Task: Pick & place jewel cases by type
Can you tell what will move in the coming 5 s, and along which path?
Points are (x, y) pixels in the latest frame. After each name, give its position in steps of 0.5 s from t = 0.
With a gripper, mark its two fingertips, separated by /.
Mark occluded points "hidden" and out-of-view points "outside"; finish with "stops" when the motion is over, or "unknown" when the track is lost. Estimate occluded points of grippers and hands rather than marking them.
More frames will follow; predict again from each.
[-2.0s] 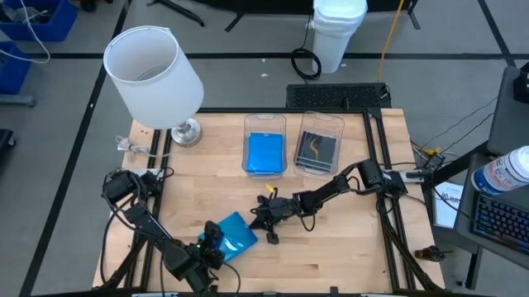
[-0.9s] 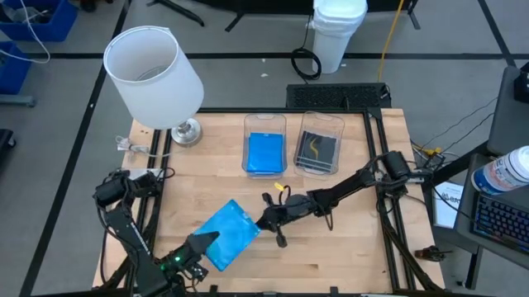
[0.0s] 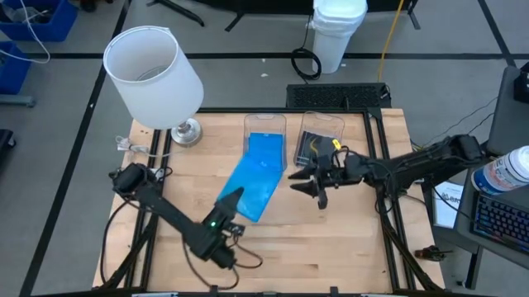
blue jewel case: (250, 187) (252, 177) (254, 171) (256, 165) (256, 162) (259, 160) (263, 156) (265, 152) (265, 142) (265, 145) (264, 147)
robot's left gripper: (243, 188)/(243, 188) (247, 175)/(246, 175) (249, 164)/(249, 164) (250, 164)/(250, 164) (251, 164)/(251, 164) (251, 173)/(249, 176) (232, 196)/(231, 208) (226, 226)/(225, 227) (225, 223)/(225, 223) (223, 226)/(223, 227) (221, 226)/(221, 227)
robot's right gripper: (290, 185)/(289, 178) (288, 161)/(288, 156) (283, 155)/(281, 152) (278, 153)/(274, 151) (275, 155)/(274, 154) (277, 149)/(276, 148) (279, 146)/(279, 145) (278, 147)/(278, 146) (277, 132)/(277, 131) (271, 132)/(272, 131) (271, 137)/(273, 135)

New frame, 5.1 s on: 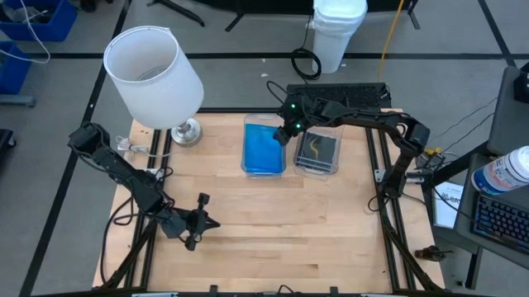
robot's left gripper: (221, 226)/(221, 226) (221, 224)/(221, 226) (226, 214)/(225, 216) (231, 213)/(231, 213) (216, 195)/(216, 195) (209, 177)/(209, 177) (210, 181)/(210, 181) (209, 175)/(209, 175) (196, 181)/(196, 181) (204, 186)/(204, 186) (205, 184)/(205, 184)
robot's right gripper: (272, 137)/(274, 134) (274, 135)/(278, 129) (269, 131)/(273, 125) (282, 166)/(281, 165) (318, 178)/(318, 178) (325, 169)/(325, 169) (326, 162)/(326, 162) (328, 155)/(328, 155) (331, 162)/(331, 162) (333, 168)/(333, 168) (337, 169)/(337, 169)

